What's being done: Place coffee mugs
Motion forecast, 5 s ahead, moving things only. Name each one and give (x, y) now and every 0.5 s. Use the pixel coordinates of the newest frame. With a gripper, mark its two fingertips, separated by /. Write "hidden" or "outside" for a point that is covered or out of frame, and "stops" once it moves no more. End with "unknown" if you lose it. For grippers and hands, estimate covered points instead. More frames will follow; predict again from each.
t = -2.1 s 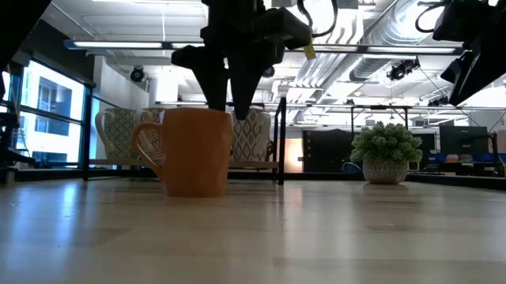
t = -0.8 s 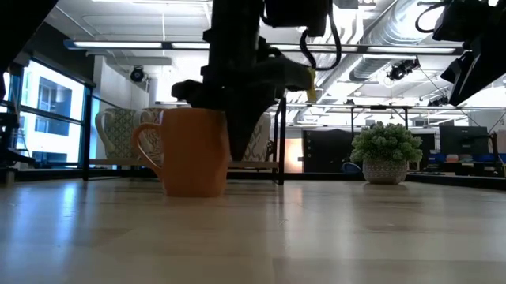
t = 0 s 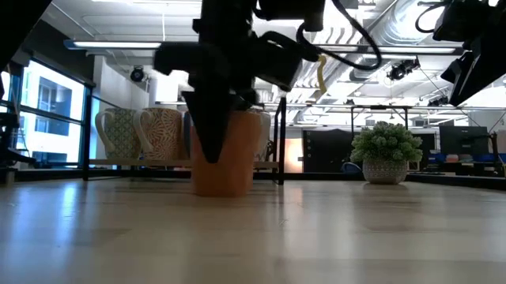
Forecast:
orange mug: (224, 153) (228, 152) (232, 151) (236, 150) (242, 150) (245, 151) stops
robot's left gripper: (214, 144)/(214, 144) (215, 142)/(214, 142) (223, 141)/(223, 141) (207, 140)/(195, 139) (233, 111)/(216, 106) (251, 53)/(242, 38) (276, 55)/(293, 37) (269, 99)/(285, 92) (274, 123)/(290, 120) stops

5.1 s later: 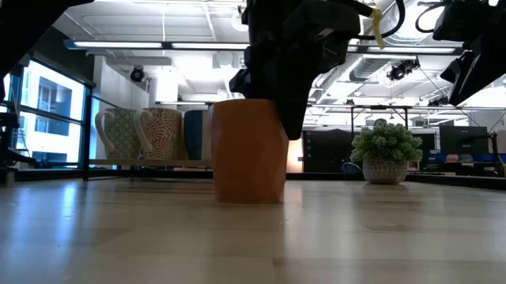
orange mug: (249, 151) (247, 151) (263, 152) (242, 136) (225, 68) (213, 51) (200, 61) (176, 68) (144, 87) (147, 95) (150, 105)
robot's left gripper: (277, 125)/(292, 121) (269, 130)/(283, 128) (273, 131)/(275, 131) (245, 127)/(245, 127) (223, 45)/(223, 44) (222, 33)/(222, 33) (206, 47)/(206, 47) (182, 59)/(183, 59) (144, 76)/(144, 76) (150, 86)/(150, 86) (150, 95)/(150, 95)

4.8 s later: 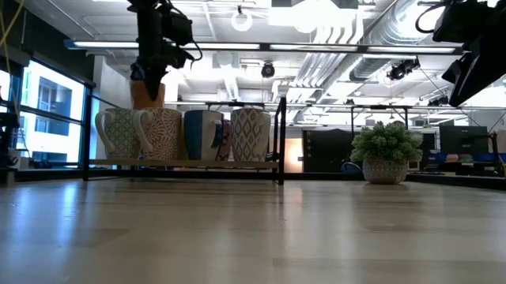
orange mug: (148, 99) (153, 114) hidden hidden hidden hidden hidden hidden hidden hidden hidden
robot's left gripper: (150, 89)/(150, 89) (154, 104)/(154, 104) (148, 118)/(148, 118) (152, 117)/(152, 117) (150, 119)/(150, 119) (154, 122)/(154, 122) (152, 122)/(152, 122) (146, 127)/(146, 127) (150, 128)/(150, 128) (149, 128)/(151, 127) (148, 124)/(150, 124)

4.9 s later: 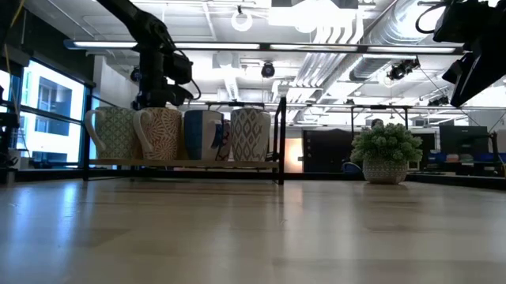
robot's left gripper: (147, 127)/(150, 126) (150, 113)/(152, 112) (158, 91)/(161, 90) (178, 65)/(180, 60) (178, 46)/(179, 41) (130, 65)/(131, 65) (121, 86)/(123, 86) (114, 95)/(116, 95) (113, 96)/(114, 96) stops
robot's right gripper: (461, 100)/(454, 105) (461, 100)/(454, 105) (460, 100)/(454, 105) (454, 100)/(448, 104) (441, 86)/(435, 91) stops

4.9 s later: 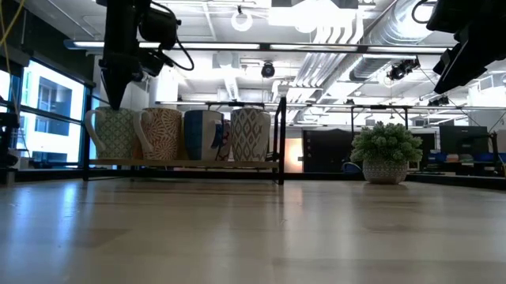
green patterned mug: (112, 133) (112, 133) (115, 133) (117, 133) (120, 133) stops
robot's left gripper: (113, 99)/(114, 99) (113, 99)/(114, 99) (109, 109)/(110, 110) (120, 110)/(120, 110) (121, 110)/(121, 110) (126, 110)/(126, 110) (123, 110)/(123, 110) (124, 110)/(124, 111) (123, 110)/(124, 111) (122, 110)/(123, 111) (124, 105)/(125, 105)

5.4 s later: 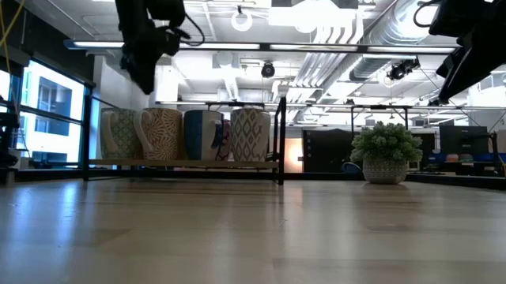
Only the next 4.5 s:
robot's left gripper: (144, 85)/(147, 83) (179, 59)/(182, 53) (174, 38)/(174, 28) (190, 53)/(193, 46) (232, 39)/(236, 33) (245, 65)/(247, 64) (254, 81)/(255, 81) (258, 77)/(258, 75) (257, 105)/(257, 105) (255, 108)/(256, 109)
robot's right gripper: (449, 93)/(443, 98) (434, 85)/(428, 90) (411, 51)/(405, 59) (394, 42)/(390, 48) (391, 43)/(388, 50) (394, 46)/(391, 53) (399, 51)/(395, 58) (403, 57)/(399, 63) stops

